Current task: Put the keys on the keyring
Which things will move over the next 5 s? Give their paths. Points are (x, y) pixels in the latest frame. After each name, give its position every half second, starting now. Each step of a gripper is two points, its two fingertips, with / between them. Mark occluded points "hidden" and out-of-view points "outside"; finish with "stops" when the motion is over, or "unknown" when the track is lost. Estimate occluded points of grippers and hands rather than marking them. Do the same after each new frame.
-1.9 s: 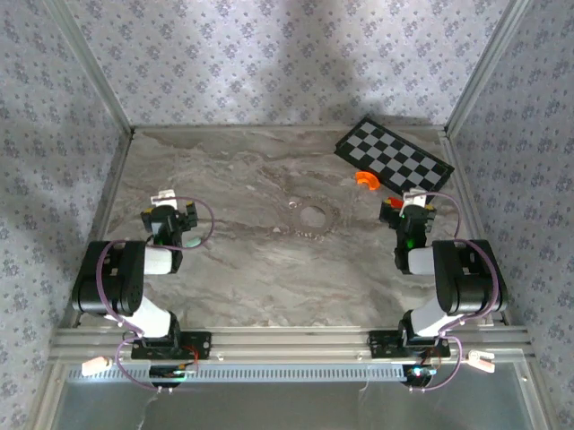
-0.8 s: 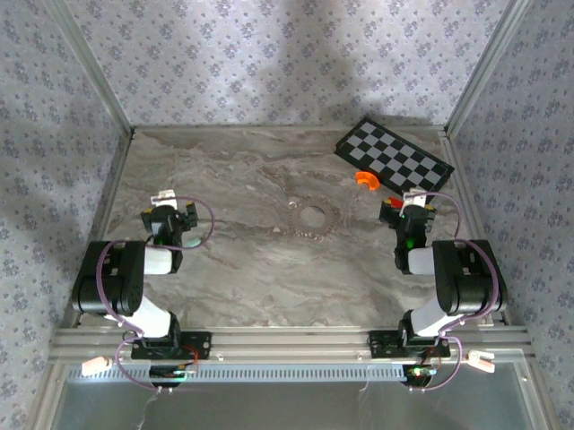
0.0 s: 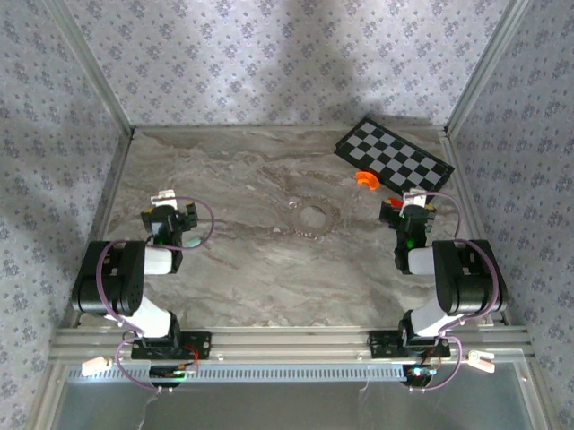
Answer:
robot's left gripper: (153, 210)/(184, 204) (153, 210)/(184, 204) (153, 210)/(184, 204) (155, 210)/(186, 204) (151, 202)/(184, 196) (177, 212)/(207, 205) (216, 227)/(245, 228) (220, 232)/(248, 234) (217, 236)/(244, 238) stops
robot's right gripper: (391, 202)/(422, 207) (391, 202)/(422, 207) (391, 202)/(422, 207) (391, 202)/(422, 207) (387, 194)/(421, 200) (378, 199)/(412, 205) (340, 224)/(372, 221) (335, 234)/(360, 229) (322, 234)/(338, 229) (307, 229)/(315, 226) (313, 227)/(317, 225)

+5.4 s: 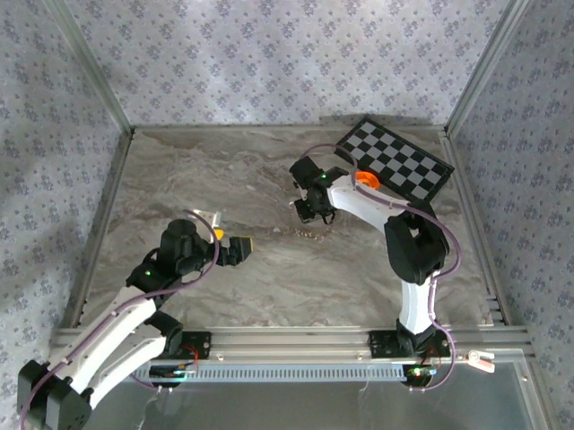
robot's right gripper: (307, 217)/(315, 214) (302, 220)/(309, 217) (297, 228)/(302, 226) (298, 232)/(303, 230) (297, 234)/(304, 231) (295, 237)/(302, 234) (298, 237)/(305, 234) (299, 238)/(304, 236) (302, 236)/(304, 235) stops

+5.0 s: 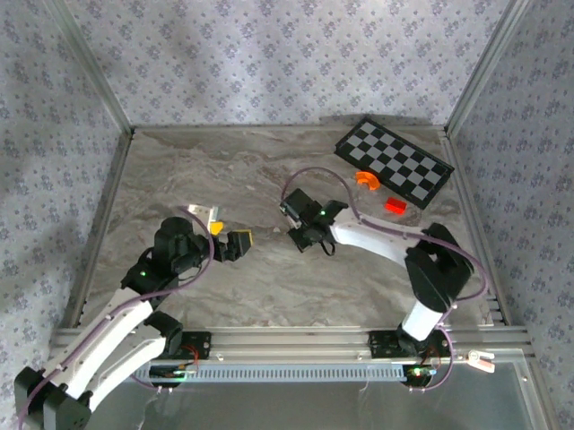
metal disc with keyrings: (310, 222) (306, 229) (294, 242) (290, 252) (284, 261) (279, 270) (278, 277) stops
robot's left gripper: (222, 225)/(249, 232) (221, 226)/(247, 233) (231, 227)/(253, 237) (247, 230)/(260, 243) (264, 246)/(269, 259) (265, 248)/(267, 259) (272, 255)/(273, 264) (277, 257)/(277, 264) (281, 261)/(281, 263) (280, 260)/(280, 260) (279, 257)/(279, 257)
robot's right gripper: (304, 234)/(304, 234) (307, 236)/(307, 236) (302, 239)/(302, 239) (295, 240)/(295, 240) (291, 241)/(291, 241) (287, 255)/(287, 254) (286, 261)/(286, 261) (285, 264)/(285, 264) (286, 264)/(286, 264) (287, 263)/(287, 263) (296, 266)/(297, 253)

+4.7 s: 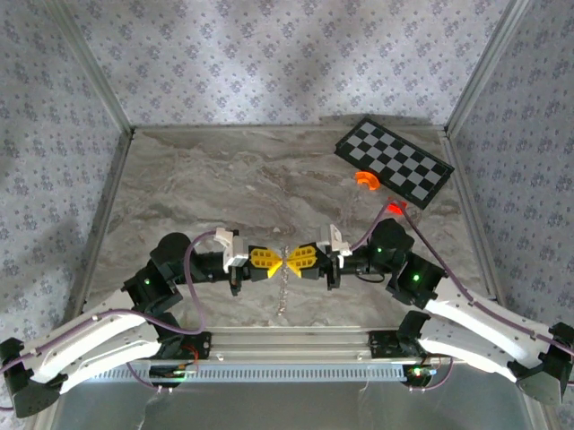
robot's left gripper: (280, 259)/(280, 259) (277, 255)/(277, 255) (284, 262)/(284, 262) (284, 262)/(284, 262) (283, 264)/(283, 264) (282, 265)/(282, 265) (283, 267)/(283, 268) stops
robot's right gripper: (288, 263)/(288, 261) (301, 266)/(303, 251) (302, 268)/(304, 253) (302, 270)/(305, 255) (299, 271)/(301, 255) (293, 275)/(296, 262) (292, 272)/(294, 259) (291, 271)/(292, 263) (290, 274)/(292, 262) (291, 272)/(292, 263) (292, 268)/(292, 268)

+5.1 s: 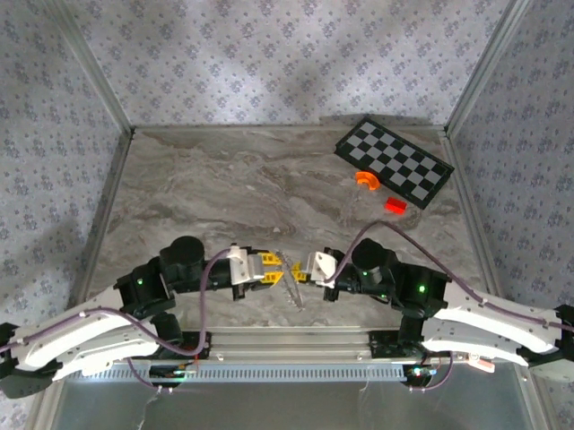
robot's left gripper: (280, 262)/(282, 272) (277, 265)/(278, 277) (286, 266)/(287, 277) (290, 267)/(290, 275) (291, 271)/(291, 271) (286, 269)/(286, 269) (285, 272)/(285, 272) stops
robot's right gripper: (293, 271)/(293, 271) (291, 267)/(291, 267) (291, 271)/(291, 270) (293, 274)/(293, 273) (294, 273)/(294, 272) (305, 271)/(309, 255) (300, 275)/(302, 261) (297, 276)/(299, 264) (295, 276)/(297, 265) stops

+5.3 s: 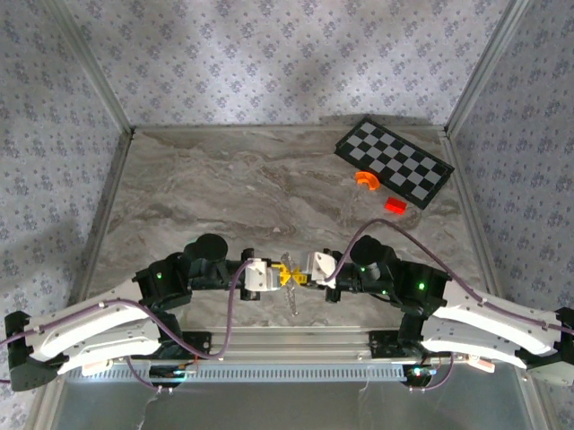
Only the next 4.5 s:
robot's left gripper: (289, 273)/(289, 273) (280, 266)/(281, 278) (280, 263)/(282, 277) (284, 267)/(285, 277) (289, 267)/(290, 276) stops

